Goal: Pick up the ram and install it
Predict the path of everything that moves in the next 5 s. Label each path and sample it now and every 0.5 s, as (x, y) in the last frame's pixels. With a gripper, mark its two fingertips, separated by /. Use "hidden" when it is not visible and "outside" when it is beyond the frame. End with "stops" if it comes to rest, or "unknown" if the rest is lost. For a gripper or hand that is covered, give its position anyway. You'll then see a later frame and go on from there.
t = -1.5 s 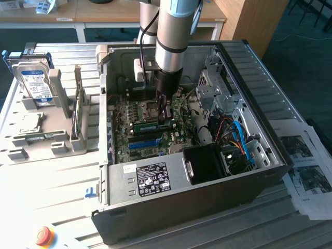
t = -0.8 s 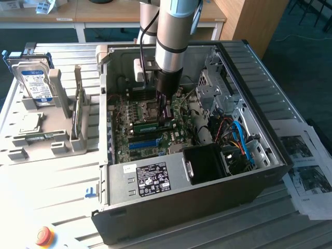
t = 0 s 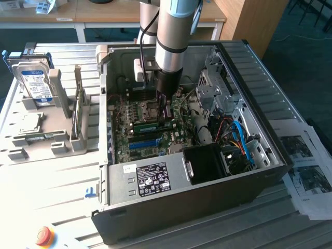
black robot gripper: (161, 127)/(161, 121) (161, 126)/(161, 120) (161, 125)/(161, 119) (162, 123)/(161, 118) (162, 122)/(161, 116) (162, 121)/(161, 115) (162, 119)/(162, 113) (163, 116)/(162, 111) (163, 114)/(162, 109) (163, 112)/(162, 106) (163, 110)/(162, 104)

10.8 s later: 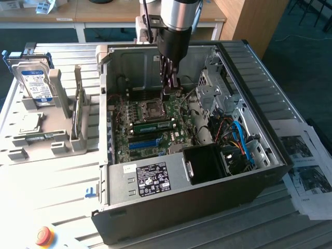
black robot gripper: (165, 101)/(165, 99) (167, 101)/(166, 99) (168, 101)/(167, 99) (169, 101)/(169, 99) (170, 101)/(170, 99) (172, 100)/(171, 99) (173, 100)/(173, 99) (175, 100)/(175, 99) stops

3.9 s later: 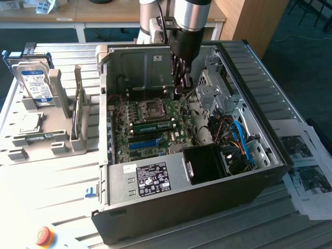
black robot gripper: (176, 100)/(176, 99) (176, 101)/(176, 99) (177, 101)/(176, 100) (177, 102)/(176, 100) (177, 102)/(176, 101) (177, 104)/(176, 103) (176, 106)/(176, 105) (176, 108)/(175, 107) (176, 111)/(175, 109) (175, 113)/(175, 112) (175, 114)/(175, 113)

